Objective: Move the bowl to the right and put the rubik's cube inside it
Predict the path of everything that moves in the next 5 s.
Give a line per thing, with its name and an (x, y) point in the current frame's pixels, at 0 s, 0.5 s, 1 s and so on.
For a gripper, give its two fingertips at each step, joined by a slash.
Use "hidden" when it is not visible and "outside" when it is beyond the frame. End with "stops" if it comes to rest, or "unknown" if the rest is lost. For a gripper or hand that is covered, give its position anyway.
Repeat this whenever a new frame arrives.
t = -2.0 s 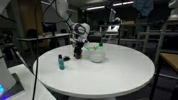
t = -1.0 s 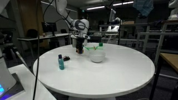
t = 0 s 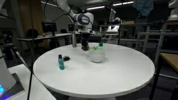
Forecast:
rubik's cube: (86, 48) (87, 46) (90, 46) (91, 47) (93, 48) (94, 48) (94, 48) (94, 48) (94, 48) (96, 47) (97, 48)
gripper: (84, 51)/(82, 50) (86, 50)/(84, 48) (87, 49)/(86, 47) (89, 50)/(88, 48) (90, 51)/(89, 49) (91, 51)/(90, 50) (91, 51)/(90, 50) (91, 51)/(90, 50) (91, 51)/(90, 50) (93, 51)/(92, 49) (94, 52)/(93, 50)

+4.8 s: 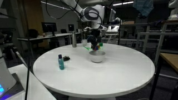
rubik's cube: (96, 47) (97, 50) (98, 51) (98, 52) (97, 53) (97, 54) (98, 55) (97, 57) stops
gripper: (94, 51)/(92, 49) (94, 53)/(93, 52) (95, 55)/(94, 53) (95, 55)/(94, 54) (95, 57)/(93, 55) (95, 57)/(93, 56) (95, 57)/(94, 56) (96, 57)/(94, 54) (97, 56)/(95, 53) (101, 49)/(99, 47) (103, 41)/(100, 39)

